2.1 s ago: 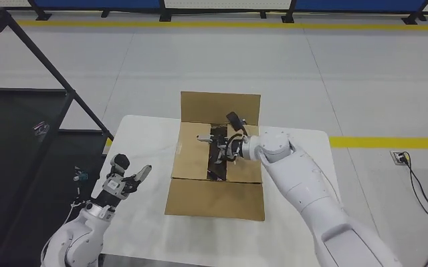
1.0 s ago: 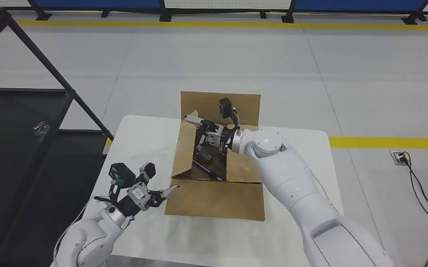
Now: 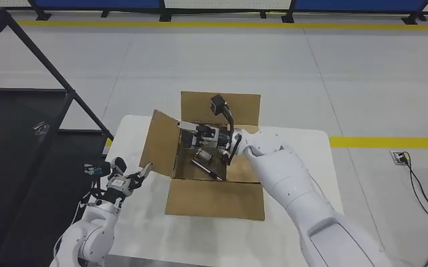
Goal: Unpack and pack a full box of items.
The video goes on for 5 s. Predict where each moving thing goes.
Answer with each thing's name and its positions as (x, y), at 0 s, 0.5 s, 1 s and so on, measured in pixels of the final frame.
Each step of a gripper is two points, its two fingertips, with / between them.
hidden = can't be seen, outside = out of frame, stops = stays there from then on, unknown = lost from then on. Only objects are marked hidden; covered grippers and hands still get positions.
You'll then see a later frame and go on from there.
robot's left gripper: (117, 160)/(152, 164) (113, 170)/(146, 170) (109, 166)/(143, 167) (120, 147)/(158, 161) (180, 142)/(211, 158) (186, 145)/(216, 160) (215, 154)/(239, 157) (214, 159)/(239, 162) (222, 169)/(242, 167) (230, 161)/(247, 159) (246, 150)/(270, 154)
robot's right gripper: (180, 123)/(184, 138) (206, 115)/(202, 131) (210, 116)/(205, 132) (216, 118)/(211, 131) (260, 126)/(244, 129) (266, 129)/(251, 132) (277, 144)/(263, 135) (277, 144)/(262, 136) (301, 154)/(285, 142) (308, 163)/(292, 149) (331, 164)/(311, 148)

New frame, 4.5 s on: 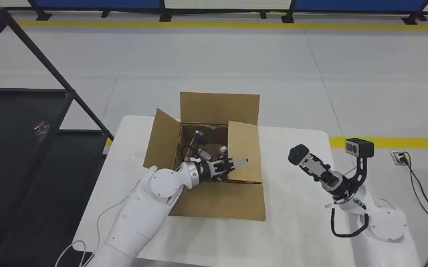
robot's left gripper: (230, 161)/(247, 159) (246, 150)/(270, 154) (268, 154)/(294, 160) (274, 164)/(304, 172) (271, 169)/(301, 178) (274, 166)/(304, 177) (245, 143)/(270, 151) (190, 144)/(198, 148) (155, 164)/(155, 168) (155, 165)/(156, 169) (140, 161)/(133, 157)
robot's right gripper: (308, 163)/(292, 149) (331, 164)/(311, 148) (351, 172)/(327, 156) (358, 176)/(333, 159) (359, 173)/(333, 157) (360, 168)/(333, 154) (341, 165)/(323, 149) (260, 155)/(274, 136) (222, 158)/(246, 134) (221, 160)/(246, 136) (216, 166)/(241, 142)

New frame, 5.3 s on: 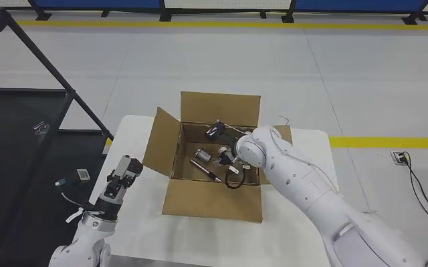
small spray can: (223, 154) (223, 154) (221, 154) (220, 154) (218, 150) (215, 143) (212, 138) (224, 139) (290, 152) (316, 170) (314, 175)
robot's left gripper: (135, 161)/(126, 158) (137, 163)/(128, 159) (136, 165)/(129, 161) (135, 166)/(128, 161) (135, 166)/(130, 161) (138, 164)/(134, 160) (148, 164)/(145, 161) (152, 162)/(149, 160) stops
robot's right gripper: (212, 166)/(236, 143) (210, 166)/(234, 146) (217, 158)/(226, 152) (208, 160)/(233, 143) (208, 159)/(229, 145) (210, 143)/(217, 137) (201, 140)/(206, 133) (205, 135)/(211, 128) (288, 139)/(299, 137) (315, 164)/(325, 165) (312, 168)/(322, 170)

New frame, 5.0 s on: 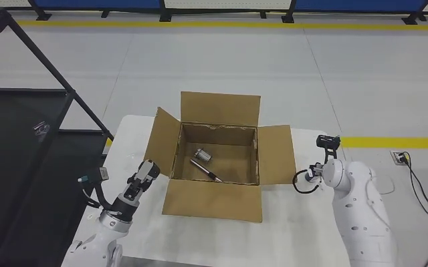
robot's left gripper: (152, 165)/(149, 162) (152, 165)/(149, 162) (148, 163)/(143, 161) (124, 164)/(108, 161) stops
robot's right gripper: (312, 168)/(322, 170) (299, 160)/(338, 168) (274, 135)/(322, 127) (203, 155)/(229, 127) (189, 166)/(213, 140) (187, 169)/(212, 143) (188, 170)/(213, 147) (192, 177)/(214, 150) (190, 169)/(213, 144) (190, 172)/(213, 146) (190, 184)/(210, 157)

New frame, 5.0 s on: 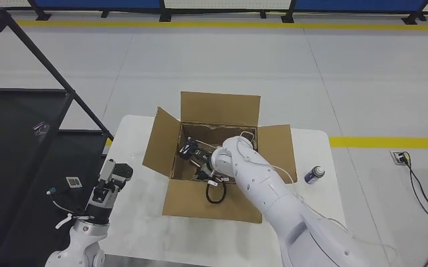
cardboard box: (216, 156) (214, 162) (213, 164) (209, 167) (206, 169) (204, 170) stops
short metal cylinder: (203, 156) (200, 161) (199, 165) (194, 164) (193, 166) (193, 167) (193, 168) (193, 168) (193, 168) (193, 168) hidden
pen-shaped metallic tool: (206, 170) (203, 177) hidden hidden hidden (196, 184) stops
robot's left gripper: (125, 166)/(110, 162) (125, 166)/(110, 162) (125, 166)/(110, 162) (110, 166)/(89, 162) (102, 167)/(78, 163) (108, 165)/(87, 160) (114, 166)/(95, 161) (109, 169)/(94, 162) (118, 178)/(114, 168) (125, 175)/(121, 166) (122, 174)/(118, 165)
robot's right gripper: (190, 184)/(210, 157) (178, 190)/(199, 160) (176, 195)/(199, 164) (166, 189)/(191, 160) (157, 180)/(185, 154) (179, 175)/(207, 154) (179, 174)/(208, 156) (179, 173)/(208, 155) (181, 173)/(210, 155) (189, 174)/(201, 166) (191, 172)/(198, 166)

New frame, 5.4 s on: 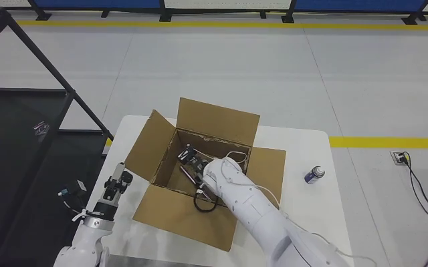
robot's left gripper: (125, 174)/(121, 164) (128, 173)/(125, 164) (127, 174)/(124, 165) (129, 175)/(126, 167) (137, 178)/(136, 171) (145, 181)/(145, 175) (142, 179)/(141, 173) (126, 173)/(122, 166) (131, 173)/(128, 166) (131, 171)/(129, 165) (125, 171)/(124, 169)
robot's right gripper: (197, 173)/(203, 167) (195, 176)/(205, 165) (188, 179)/(214, 156) (187, 176)/(211, 158) (187, 175)/(211, 160) (188, 176)/(210, 162) (196, 170)/(203, 166) (195, 165)/(201, 160) (200, 164)/(203, 161) (206, 168)/(206, 168) (194, 177)/(215, 160)

